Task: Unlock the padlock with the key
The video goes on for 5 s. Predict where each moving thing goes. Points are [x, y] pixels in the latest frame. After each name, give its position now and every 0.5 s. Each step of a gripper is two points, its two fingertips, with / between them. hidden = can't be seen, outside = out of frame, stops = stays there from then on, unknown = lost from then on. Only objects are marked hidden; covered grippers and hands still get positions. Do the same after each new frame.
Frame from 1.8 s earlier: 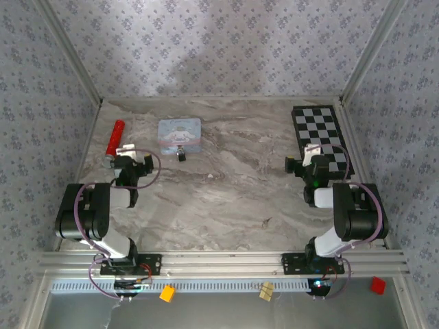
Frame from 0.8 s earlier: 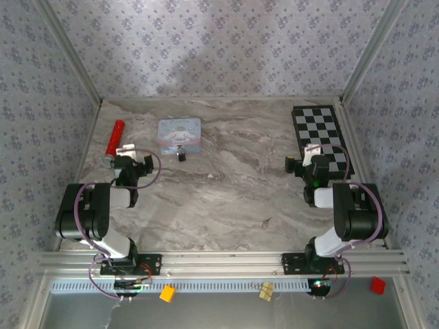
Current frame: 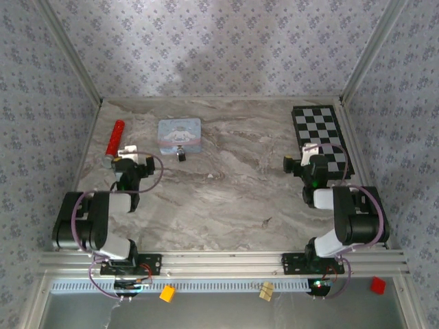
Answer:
robot's left gripper: [123, 159]/[146, 156] [102, 155]/[126, 143] [116, 181]/[137, 168] [141, 190]/[160, 180] [155, 191]/[174, 187] [158, 203]/[178, 198] stops
robot's right gripper: [290, 156]/[313, 156] [280, 136]/[306, 132] [289, 154]/[311, 159] [268, 174]/[292, 179] [249, 183]/[275, 184] [244, 202]/[269, 203] [259, 221]/[278, 226] [261, 221]/[272, 225] [261, 221]/[268, 223] [262, 222]/[269, 223] [264, 219]/[272, 221]

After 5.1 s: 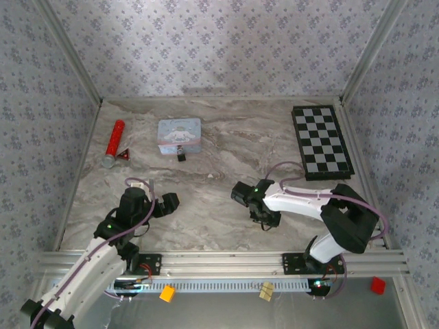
robot's left gripper: [157, 203]/[176, 197] [156, 203]/[176, 197] [156, 203]/[176, 197] [156, 203]/[176, 197] [156, 203]/[176, 198] [157, 203]/[176, 198] [157, 203]/[176, 198] [157, 203]/[176, 198] [156, 203]/[176, 197] [167, 194]/[186, 193] [199, 168]/[215, 183]
robot's right gripper: [264, 219]/[273, 221] [264, 219]/[271, 221] [265, 220]/[271, 222] [268, 222]/[271, 223] [270, 225]/[275, 226] [272, 226]/[279, 227] [273, 228]/[278, 230] [273, 226]/[276, 226] [269, 221]/[272, 222] [261, 202]/[264, 203] [238, 170]/[241, 171]

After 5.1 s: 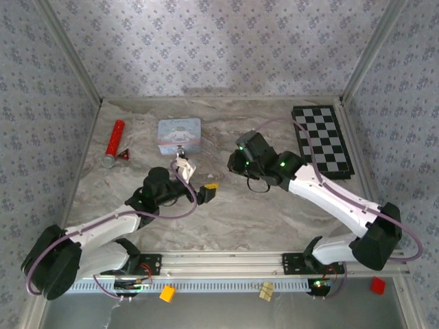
small metal key: hidden hidden hidden [220, 169] [221, 169] [219, 168] [219, 167] [219, 166] [220, 178] [222, 184] [224, 187]
robot's left gripper: [202, 167]/[217, 184] [212, 162]/[222, 180] [215, 156]/[223, 168] [217, 157]/[222, 165] [218, 159]/[221, 164] [217, 160]/[219, 162] [217, 162]/[217, 162] [217, 164]/[217, 164] [219, 182]/[219, 182] [214, 188]/[214, 188] [216, 190]/[216, 191]
robot's right gripper: [232, 162]/[235, 164] [218, 156]/[221, 156] [215, 158]/[218, 158] [215, 158]/[218, 159] [217, 158]/[220, 159] [218, 158]/[221, 159] [219, 156]/[224, 158] [229, 177]/[243, 164] [235, 188]/[242, 172] [231, 192]/[234, 181] [223, 192]/[225, 184]

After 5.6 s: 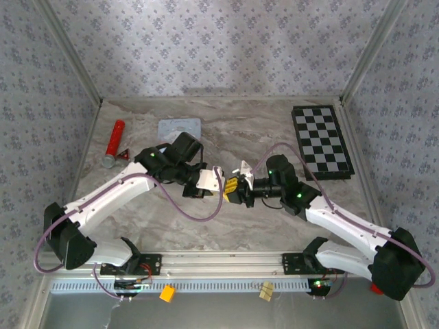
small metal key: [226, 189] [225, 189] [225, 188] [226, 185] [227, 178] [223, 182] [222, 184] [222, 184] [226, 177] [232, 168] [234, 166]
robot's left gripper: [216, 191]/[216, 191] [215, 192]/[215, 192] [215, 192]/[215, 192] [216, 182]/[215, 190] [214, 167]/[215, 174] [218, 173]/[218, 184] [220, 185]/[220, 191] [220, 185]/[220, 189] [220, 178]/[220, 178] [217, 166]/[217, 167] [224, 161]/[224, 161]
robot's right gripper: [221, 193]/[222, 189] [220, 193]/[221, 190] [220, 192]/[221, 190] [227, 182]/[227, 182] [232, 175]/[232, 175] [228, 181]/[228, 181] [226, 183]/[226, 183] [226, 184]/[226, 184] [224, 187]/[229, 177] [238, 165]/[247, 165] [238, 166]/[240, 173]

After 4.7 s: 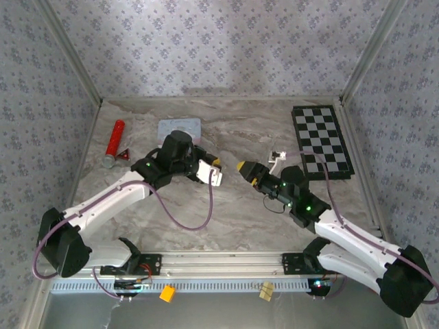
robot's left gripper: [219, 162]/[219, 163] [227, 162]/[227, 162] [229, 164]/[229, 165] [229, 166]/[229, 167] [231, 168]/[231, 168] [232, 169]/[232, 170] [232, 169]/[232, 170] [232, 168]/[231, 171] [216, 145]/[221, 154] [220, 157]/[224, 161] [224, 159]/[226, 161]
robot's right gripper: [238, 165]/[244, 170] [236, 166]/[238, 173] [235, 167]/[236, 173] [237, 167]/[238, 173] [238, 169]/[239, 174] [237, 169]/[238, 173] [237, 170]/[238, 173] [239, 171]/[239, 171] [246, 161]/[246, 162] [233, 160]/[234, 160] [231, 159]/[231, 159]

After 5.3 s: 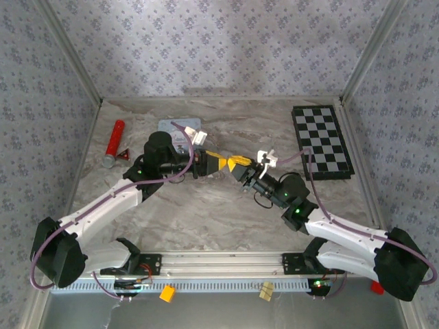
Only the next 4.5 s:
small metal key: [228, 163] [228, 164] [222, 174] [225, 184] stops
robot's left gripper: [225, 160]/[226, 161] [225, 162]/[225, 162] [218, 170]/[219, 170] [221, 182]/[221, 183] stops
robot's right gripper: [230, 159]/[230, 159] [230, 164]/[238, 157] [236, 181]/[245, 165] [227, 190]/[229, 176] [224, 189]/[225, 181] [225, 188]/[225, 180] stops

